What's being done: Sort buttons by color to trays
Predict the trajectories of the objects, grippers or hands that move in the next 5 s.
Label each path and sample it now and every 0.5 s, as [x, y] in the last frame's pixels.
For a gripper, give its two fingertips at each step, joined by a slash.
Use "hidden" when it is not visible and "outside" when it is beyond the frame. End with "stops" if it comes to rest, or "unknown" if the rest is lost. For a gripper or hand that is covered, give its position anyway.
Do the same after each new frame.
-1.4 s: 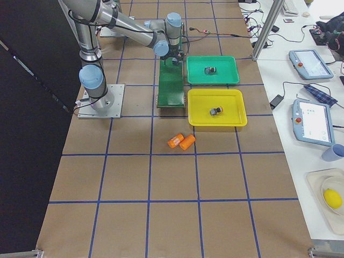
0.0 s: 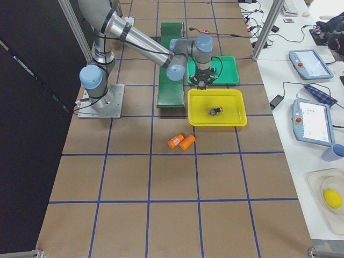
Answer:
yellow-capped push button: [202, 84] [206, 95] [211, 104] stops
green-capped push button: hidden hidden hidden hidden [174, 62] [175, 63] [185, 66] [196, 69] [205, 73] [207, 75] [207, 75]
robot's right gripper: [196, 86]/[203, 87] [208, 99]/[216, 100] [196, 87]/[209, 93] [182, 70]/[191, 79] [175, 55]/[181, 64] [172, 59]/[177, 68] [177, 61]/[180, 65] [197, 51]/[200, 56] [206, 49]/[212, 56] [200, 37]/[207, 46] [185, 23]/[190, 33]

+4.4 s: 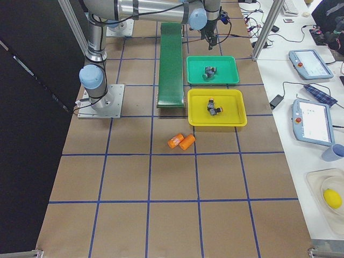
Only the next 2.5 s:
robot's right gripper: [203, 41]/[210, 50] [188, 25]/[193, 35] [180, 22]/[185, 32] [182, 30]/[185, 42] [187, 31]/[188, 42] [187, 30]/[188, 40]

